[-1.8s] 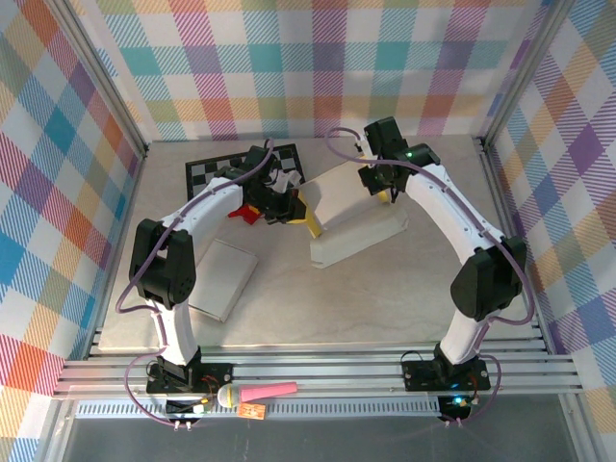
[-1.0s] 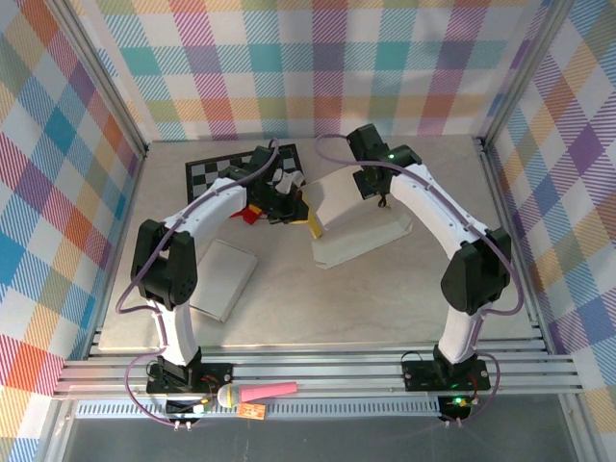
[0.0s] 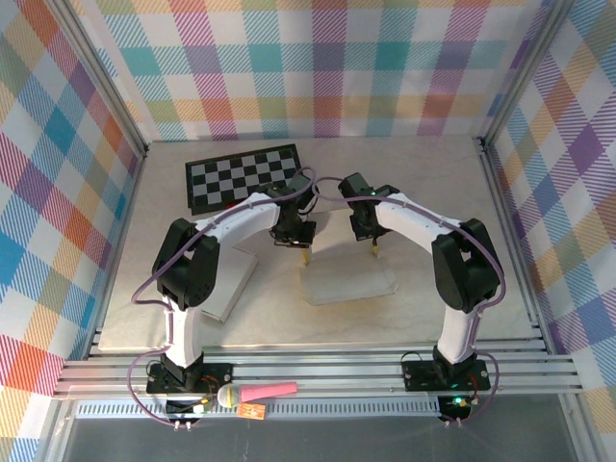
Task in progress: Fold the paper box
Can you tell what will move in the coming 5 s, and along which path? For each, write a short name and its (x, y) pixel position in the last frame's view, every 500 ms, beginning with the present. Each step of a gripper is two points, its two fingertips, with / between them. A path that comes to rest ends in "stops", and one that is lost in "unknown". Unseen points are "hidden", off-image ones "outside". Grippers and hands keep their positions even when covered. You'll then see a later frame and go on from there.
yellow paper box: (346, 258) (346, 257) (346, 257) (344, 256) (343, 256) (341, 254) (338, 253) (335, 251) (332, 249) (330, 246) (329, 243)
robot's left gripper: (302, 246)/(302, 246) (301, 247)/(301, 247) (301, 246)/(301, 246) (304, 245)/(304, 245) (301, 244)/(305, 244) (301, 242)/(304, 242) (301, 241)/(301, 241) (294, 236)/(302, 237) (298, 229)/(305, 229) (299, 227)/(299, 228) (295, 227)/(296, 228)

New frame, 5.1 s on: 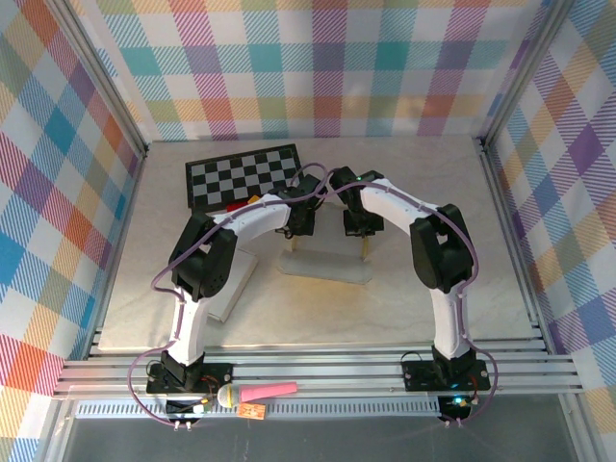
yellow paper box: (328, 243) (342, 235) (355, 228) (357, 239) (351, 241) (356, 243) (359, 242) (357, 242) (358, 246) (346, 241) (346, 233)
robot's left gripper: (295, 227)/(296, 227) (288, 225)/(311, 225) (267, 193)/(283, 186) (285, 249)/(297, 244) (308, 248)/(319, 243) (312, 239)/(324, 234) (316, 233)/(327, 228) (309, 235)/(324, 229) (286, 227)/(304, 223) (276, 235)/(294, 233) (270, 240)/(288, 239)
robot's right gripper: (365, 234)/(366, 234) (368, 236)/(369, 236) (388, 254)/(389, 254) (381, 281)/(381, 282) (367, 267)/(375, 283) (350, 221)/(365, 232) (324, 217)/(337, 219) (332, 212)/(332, 212) (352, 201)/(353, 202) (355, 194)/(355, 195) (352, 188)/(354, 195)

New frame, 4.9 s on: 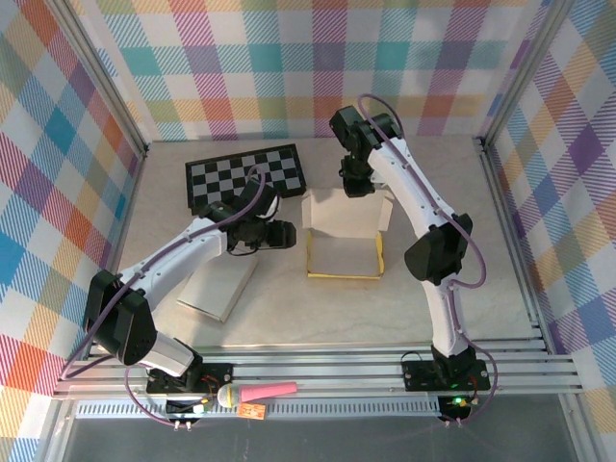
yellow paper box: (346, 234) (346, 231) (346, 231) (346, 230) (346, 230) (343, 227) (340, 221) (336, 211) (332, 220) (330, 231) (332, 239)
robot's left gripper: (271, 240)/(290, 239) (275, 235)/(294, 234) (290, 205)/(307, 206) (295, 203)/(310, 205) (302, 203)/(309, 204) (306, 202)/(310, 202) (304, 200)/(304, 200) (304, 188)/(304, 188) (302, 195)/(302, 195) (296, 208)/(299, 208) (298, 219)/(301, 219)
robot's right gripper: (353, 188)/(354, 193) (355, 163)/(364, 175) (398, 193)/(413, 196) (389, 210)/(402, 211) (385, 205)/(393, 205) (381, 205)/(385, 205) (377, 200)/(378, 200) (372, 190)/(373, 190) (366, 202)/(367, 202) (362, 217)/(363, 217) (350, 214)/(370, 215)

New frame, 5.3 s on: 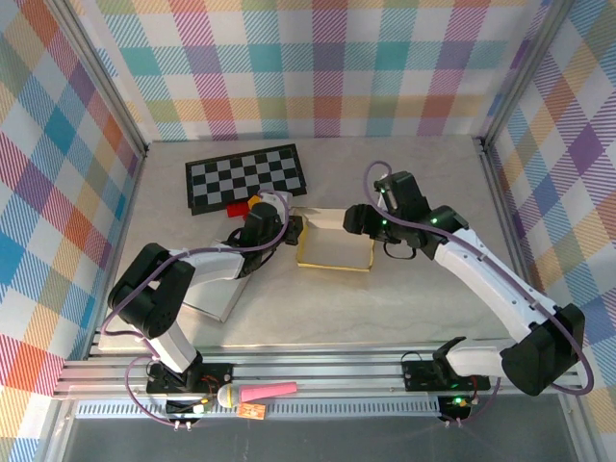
yellow paper box: (334, 239) (332, 245) (330, 249) (330, 251) (331, 252) (333, 250) (338, 249) (342, 248) stops
robot's left gripper: (298, 219)/(301, 219) (301, 220)/(303, 221) (300, 220)/(303, 220) (301, 220)/(304, 220) (298, 230)/(304, 230) (293, 244)/(303, 242) (290, 228)/(297, 226) (295, 237)/(304, 234) (302, 249)/(313, 246) (307, 251)/(315, 249) (306, 254)/(314, 253)
robot's right gripper: (348, 221)/(370, 226) (380, 190)/(395, 205) (363, 226)/(375, 242) (359, 231)/(366, 241) (358, 237)/(366, 246) (359, 240)/(367, 247) (364, 244)/(372, 250) (368, 248)/(378, 253) (370, 250)/(380, 254) (371, 251)/(382, 255) (371, 254)/(386, 258)

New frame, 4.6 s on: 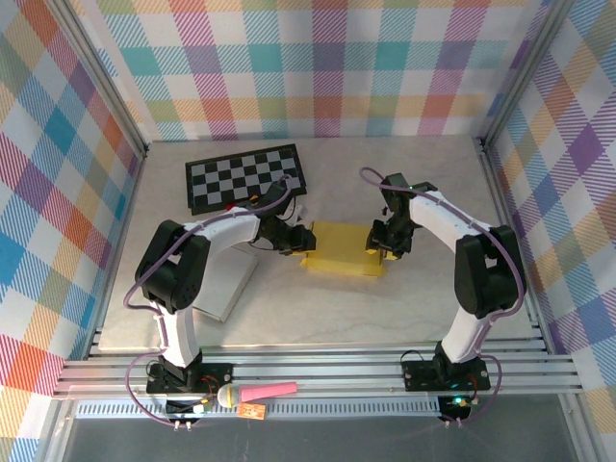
robot's left gripper: (307, 252)/(315, 250) (306, 254)/(314, 253) (308, 255)/(313, 255) (309, 256)/(312, 255) (312, 255)/(313, 255) (309, 255)/(310, 255) (309, 253)/(312, 252) (308, 222)/(318, 222) (321, 252)/(330, 272) (319, 245)/(325, 266) (328, 250)/(331, 260)
robot's right gripper: (371, 252)/(385, 256) (371, 256)/(385, 259) (371, 256)/(379, 258) (370, 256)/(380, 258) (370, 238)/(390, 249) (356, 232)/(372, 246) (355, 231)/(364, 241) (357, 227)/(363, 234) (364, 233)/(368, 243) (362, 238)/(366, 249) (364, 242)/(368, 260)

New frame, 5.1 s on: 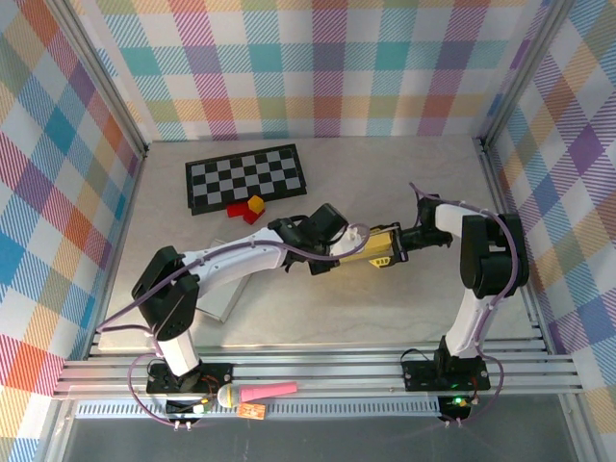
yellow paper box: (358, 248) (353, 251) (348, 253) (344, 255) (344, 254) (341, 255) (335, 259) stops
robot's left gripper: (330, 250)/(333, 259) (331, 250)/(333, 258) (325, 251)/(329, 261) (325, 252)/(329, 263) (324, 253)/(328, 263) (322, 254)/(326, 262) (312, 260)/(315, 269) stops
robot's right gripper: (365, 241)/(370, 260) (407, 218)/(413, 241) (377, 239)/(389, 255) (373, 239)/(381, 250) (372, 239)/(378, 248) (396, 206)/(407, 211) (371, 216)/(382, 219) (369, 225)/(378, 229) (371, 229)/(379, 231) (375, 228)/(385, 229) (368, 228)/(377, 230)

